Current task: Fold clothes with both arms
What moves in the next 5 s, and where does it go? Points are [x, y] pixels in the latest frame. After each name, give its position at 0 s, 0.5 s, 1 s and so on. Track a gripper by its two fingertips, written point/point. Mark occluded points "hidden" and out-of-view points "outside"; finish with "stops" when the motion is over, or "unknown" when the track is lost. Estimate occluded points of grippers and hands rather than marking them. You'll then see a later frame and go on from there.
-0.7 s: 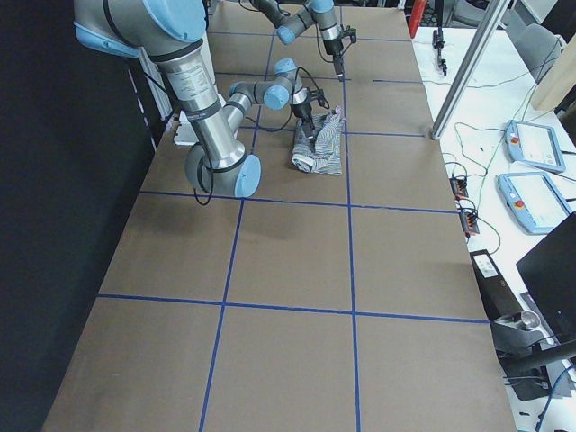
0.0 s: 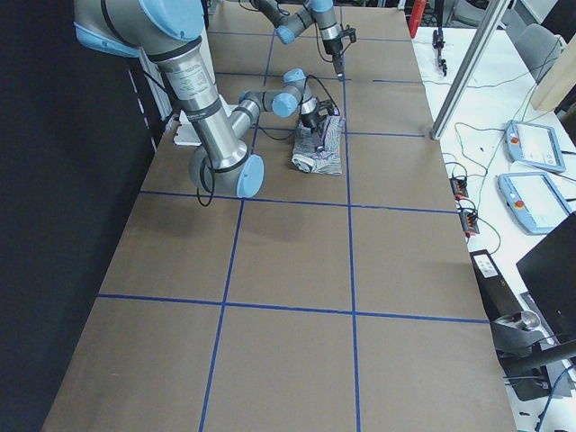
robot's left gripper: [342, 75]/[342, 82] [341, 75]/[341, 83] [340, 76]/[340, 83] [339, 86]/[340, 95] [347, 105]/[349, 115] [345, 114]/[347, 126] [347, 111]/[348, 123] [359, 98]/[360, 111] [358, 81]/[357, 93] [354, 54]/[350, 65] [352, 17]/[345, 28]
robot's right gripper: [322, 142]/[323, 152] [349, 145]/[351, 154] [367, 143]/[369, 153] [369, 132]/[371, 145] [369, 135]/[372, 149] [369, 137]/[372, 151] [369, 138]/[372, 152] [368, 139]/[371, 153] [368, 142]/[371, 157] [377, 167]/[385, 183] [360, 226]/[374, 248]

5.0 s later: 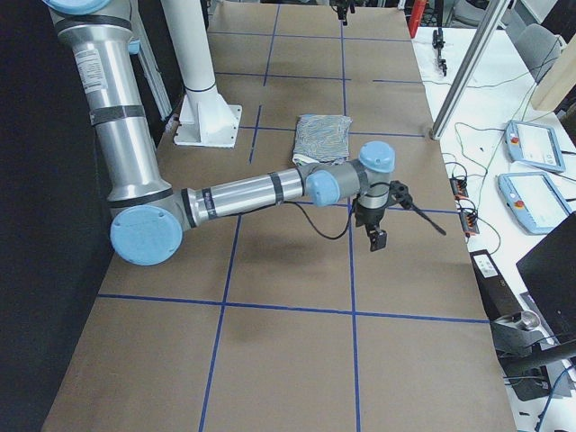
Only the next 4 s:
robot's left gripper: [352, 16]/[345, 28] outside/[340, 6] outside outside outside/[313, 4] stops
robot's right gripper: [359, 228]/[373, 250] [317, 280]/[325, 308] [297, 297]/[299, 329] [301, 291]/[304, 323] [297, 288]/[299, 320] stops

